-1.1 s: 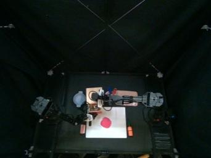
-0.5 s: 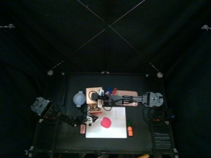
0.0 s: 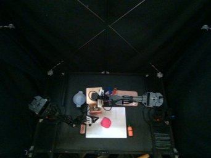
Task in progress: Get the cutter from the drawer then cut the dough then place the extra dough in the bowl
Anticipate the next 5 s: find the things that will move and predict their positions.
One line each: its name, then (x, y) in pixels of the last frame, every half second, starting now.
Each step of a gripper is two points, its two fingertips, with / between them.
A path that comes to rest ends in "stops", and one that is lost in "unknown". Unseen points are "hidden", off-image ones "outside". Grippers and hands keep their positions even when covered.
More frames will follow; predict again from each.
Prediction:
left gripper: (99, 117)/(99, 118) (95, 116)/(96, 119) (92, 114)/(93, 119) (90, 112)/(90, 119) (87, 110)/(87, 117) stops
right gripper: (96, 96)/(96, 102) (96, 96)/(95, 102) (95, 98)/(95, 104) (95, 102)/(94, 108) (95, 105)/(95, 111) (94, 105)/(94, 111) (94, 105)/(94, 110) (94, 106)/(94, 110) (95, 107)/(94, 108) (96, 107)/(96, 108) (97, 107)/(97, 108)

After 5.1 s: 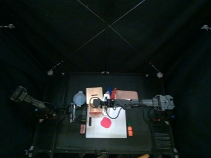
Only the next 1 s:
metal cookie cutter: (99, 108) (112, 115) (117, 120)
left gripper: (87, 110)/(86, 116) (87, 107)/(87, 114) (87, 103)/(88, 110)
right gripper: (98, 107)/(98, 108) (110, 114)/(110, 115) (115, 119)/(115, 120)

